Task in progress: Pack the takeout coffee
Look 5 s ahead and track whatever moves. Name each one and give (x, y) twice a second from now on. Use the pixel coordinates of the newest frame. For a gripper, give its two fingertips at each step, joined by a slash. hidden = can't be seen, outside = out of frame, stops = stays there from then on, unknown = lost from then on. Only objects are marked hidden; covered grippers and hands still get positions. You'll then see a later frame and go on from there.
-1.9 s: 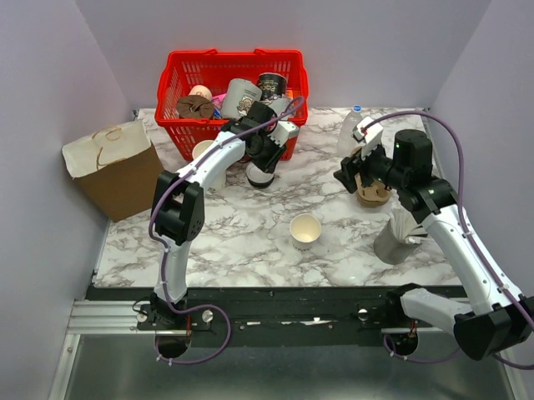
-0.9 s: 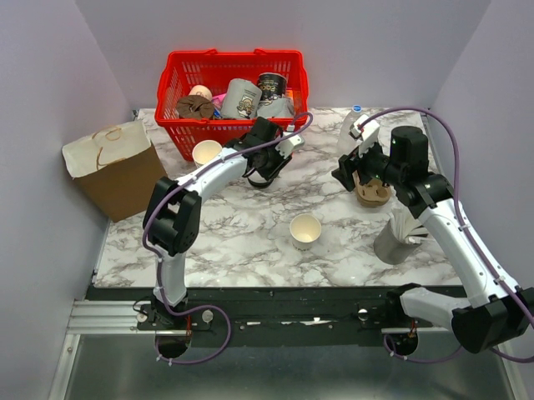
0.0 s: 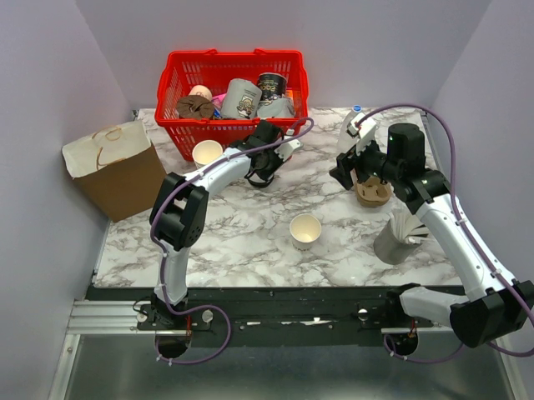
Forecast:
robot's left gripper: (270, 175)/(270, 175) (271, 176)/(271, 176) (271, 159)/(273, 161) (272, 168)/(278, 175) (275, 166)/(279, 171) (265, 172)/(270, 177) (268, 173)/(272, 177) (271, 176)/(272, 177) (273, 179)/(274, 179) stops

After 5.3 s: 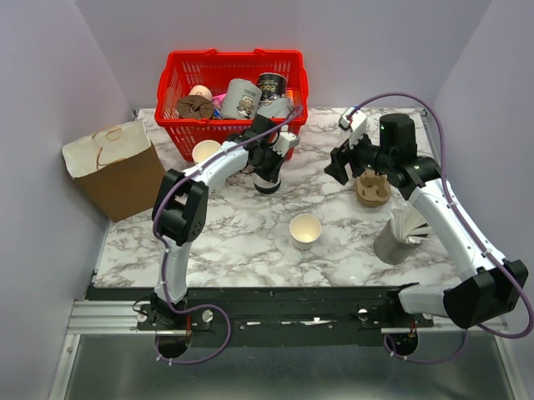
robot's left gripper: (276, 180)/(276, 180) (273, 182)/(273, 182) (274, 177)/(275, 177) (274, 173)/(277, 176) (275, 167)/(278, 170) (280, 174)/(284, 177) (277, 178)/(281, 181) (276, 182)/(279, 185) (279, 182)/(279, 182) (277, 169)/(277, 169) (277, 177)/(277, 177)

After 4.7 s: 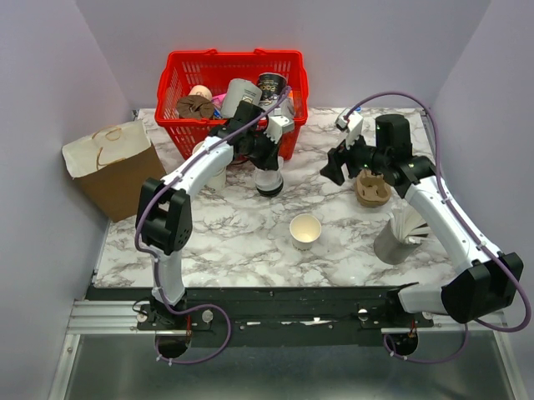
white plastic cup lid: (270, 167) (275, 178) (275, 181) (282, 190) (306, 206) (310, 211) (310, 219) (310, 220) (308, 222) stops
robot's left gripper: (278, 168)/(278, 168) (273, 186)/(273, 186) (275, 193)/(275, 193) (280, 208)/(280, 208) (304, 200)/(304, 200) (307, 212)/(307, 212) (308, 214)/(308, 214) (308, 214)/(308, 214) (306, 215)/(306, 215) (303, 214)/(303, 214) (302, 213)/(302, 213)
robot's right gripper: (321, 171)/(337, 155) (318, 184)/(327, 162) (291, 209)/(289, 183) (312, 187)/(319, 163) (318, 214)/(330, 196) (322, 228)/(333, 210) (320, 233)/(331, 216) (317, 236)/(328, 217) (314, 232)/(322, 211) stops

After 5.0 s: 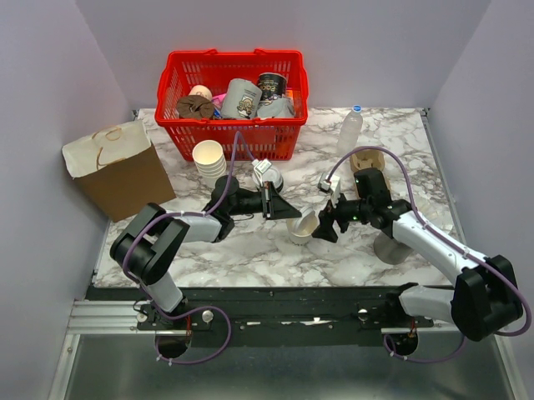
robot's left gripper: (302, 213)/(302, 213) (301, 213)/(301, 213) (300, 211)/(300, 211) (299, 210)/(299, 210) (297, 201)/(297, 201) (295, 203)/(297, 202) (293, 202)/(296, 202) (292, 204)/(295, 204) (292, 206)/(295, 205) (295, 203)/(298, 202) (297, 202)/(300, 201)
robot's right gripper: (312, 234)/(321, 215) (309, 234)/(318, 217) (306, 230)/(316, 214) (305, 228)/(315, 214) (305, 228)/(315, 214) (305, 229)/(314, 214) (305, 231)/(313, 215) (303, 231)/(311, 213) (302, 230)/(311, 213) (303, 224)/(313, 208) (303, 223)/(315, 207)

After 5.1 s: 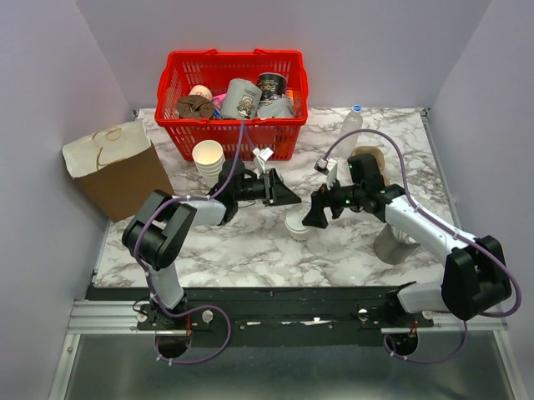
robot's left gripper: (299, 200)/(301, 199) (300, 198)/(302, 197) (297, 197)/(300, 197) (291, 208)/(294, 208) (284, 217)/(285, 217) (289, 222)/(289, 222) (292, 218)/(292, 218) (293, 217)/(293, 217) (286, 212)/(289, 212) (284, 215)/(291, 224) (292, 217)/(298, 228)
robot's right gripper: (303, 221)/(315, 206) (305, 218)/(318, 203) (309, 215)/(322, 203) (309, 216)/(319, 206) (310, 217)/(319, 209) (309, 217)/(318, 209) (308, 218)/(317, 210) (309, 217)/(316, 211) (308, 218)/(315, 213) (307, 216)/(314, 212) (304, 210)/(312, 207)

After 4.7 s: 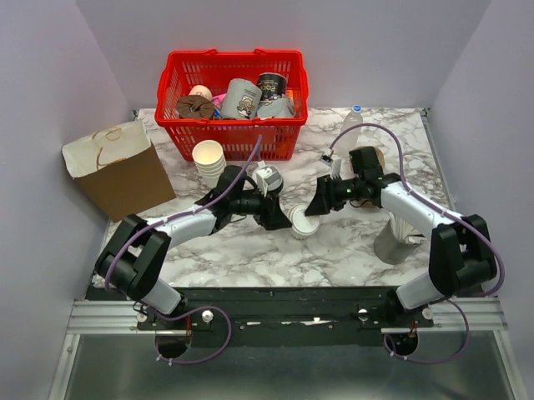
white plastic cup lid: (304, 219) (308, 218) (311, 218) (309, 218) (309, 218) (309, 218) (313, 221) (313, 222) (315, 224) stops
white paper cup: (304, 223) (308, 224) (310, 225) (310, 224) (311, 225) (311, 225) (313, 226) (313, 227) (315, 229) stops
robot's left gripper: (285, 215)/(293, 224) (295, 221)/(300, 232) (295, 222)/(299, 232) (288, 216)/(293, 224) (292, 209)/(298, 215) (297, 206)/(303, 210) stops
robot's right gripper: (305, 213)/(313, 209) (303, 207)/(311, 204) (302, 207)/(311, 204) (305, 208)/(313, 203) (306, 210)/(315, 205) (307, 211)/(316, 206) (307, 211)/(317, 204) (309, 213)/(320, 205) (311, 217)/(322, 208) (313, 219)/(324, 210) (316, 223)/(328, 211)

